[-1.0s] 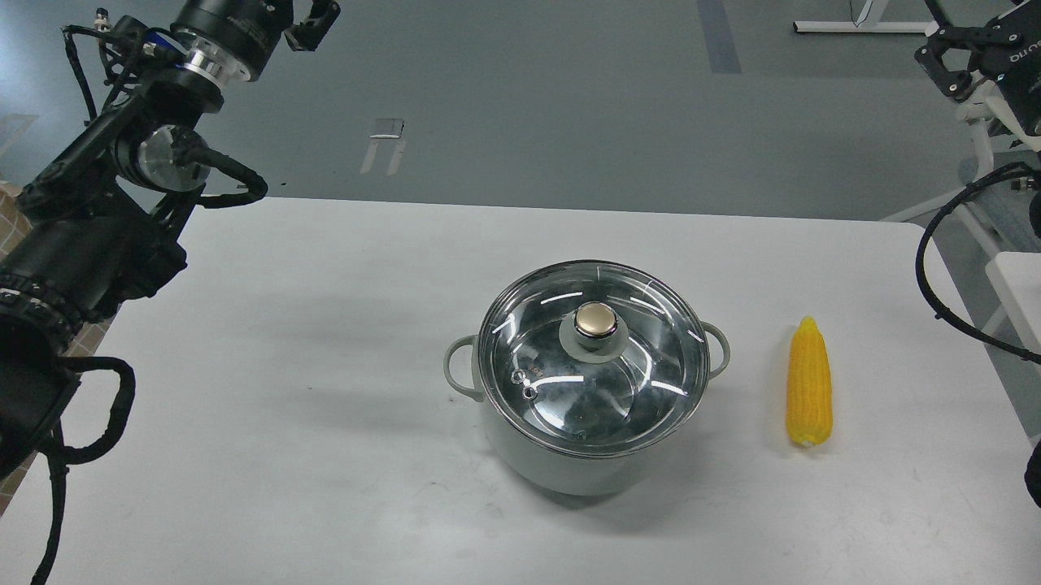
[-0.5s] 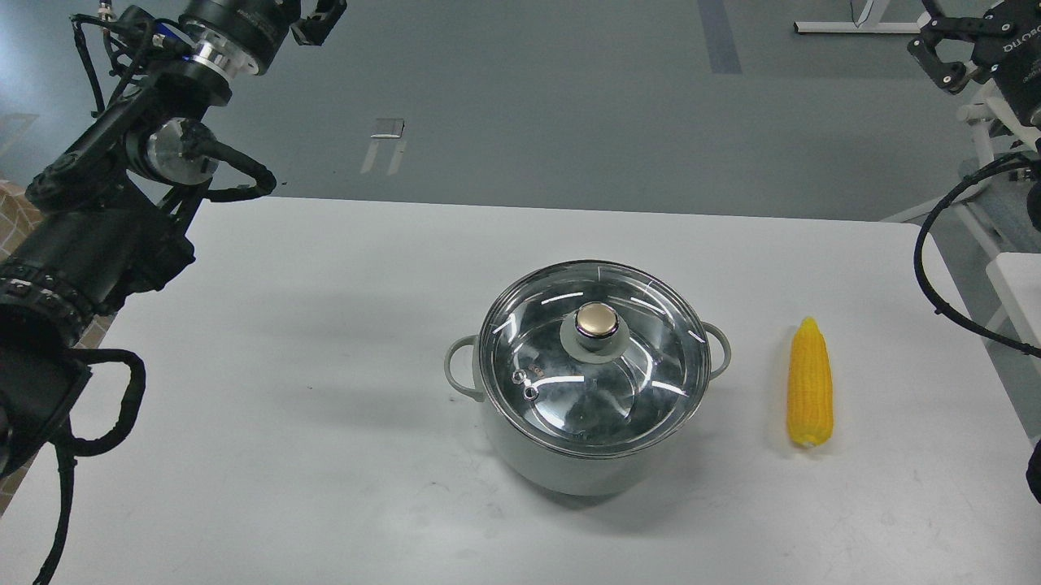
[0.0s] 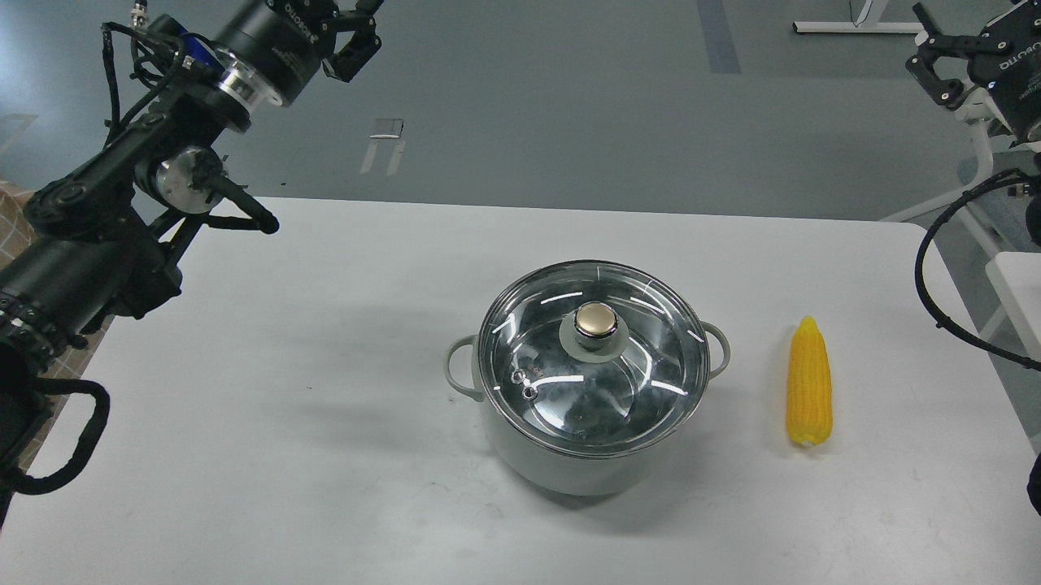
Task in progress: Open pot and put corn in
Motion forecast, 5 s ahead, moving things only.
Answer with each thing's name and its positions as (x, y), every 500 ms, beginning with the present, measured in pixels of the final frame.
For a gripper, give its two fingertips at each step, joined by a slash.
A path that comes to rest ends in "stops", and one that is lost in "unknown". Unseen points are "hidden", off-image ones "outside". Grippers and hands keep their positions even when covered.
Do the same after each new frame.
glass pot lid: (592, 354) (592, 354) (592, 354) (592, 353) (592, 353) (590, 348) (571, 299) (327, 242) (224, 348) (243, 376) (239, 384)
robot's left gripper: outside (549, 169)/(516, 166) (618, 334)/(588, 277) (617, 334)/(589, 289) (609, 335)/(586, 299) (610, 332)/(592, 304) (595, 295)/(578, 266) (350, 210)/(328, 195) (233, 319)/(208, 312) (247, 362)/(210, 353) (249, 282)/(199, 271)
robot's right gripper: outside/(920, 5) outside/(927, 57) outside/(970, 43) outside/(971, 41) outside/(969, 35) outside/(969, 35) outside/(970, 35) outside/(974, 39) outside/(968, 45) outside/(962, 51) (1032, 21)/(972, 105)

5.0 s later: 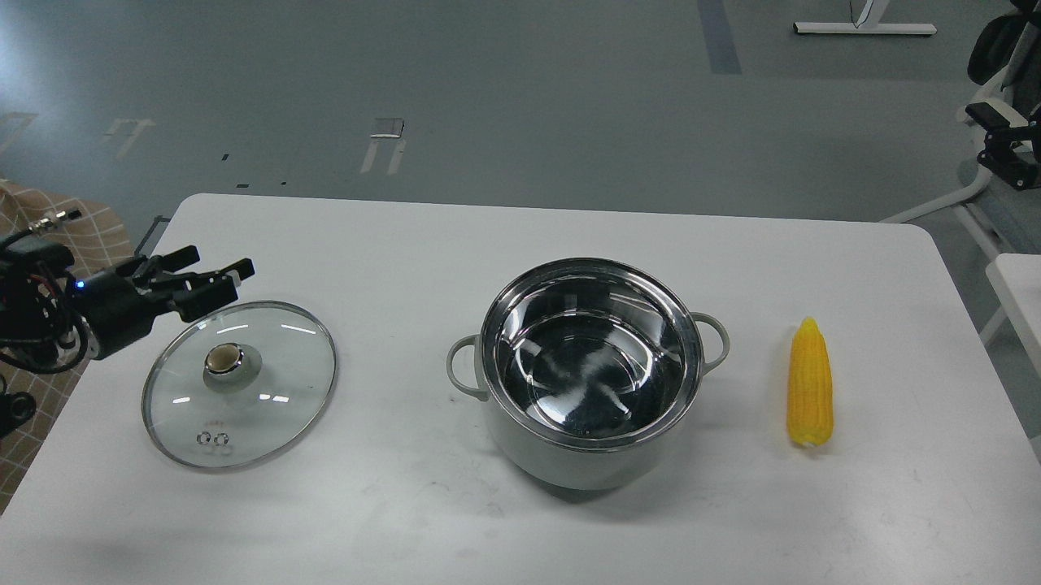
yellow corn cob: (810, 384) (810, 384) (810, 384) (812, 374) (826, 307) (760, 270) (651, 314) (586, 379) (576, 379) stops
robot's left gripper: (249, 282)/(199, 271) outside outside outside outside outside outside outside outside outside unknown
robot's right gripper: (1032, 21)/(972, 105) (936, 138)/(970, 187) (832, 316)/(893, 334) (792, 382)/(839, 391) (816, 359)/(816, 359) (733, 243)/(733, 243) (577, 324)/(609, 324) (586, 333)/(637, 332) (610, 145)/(638, 184) outside unknown

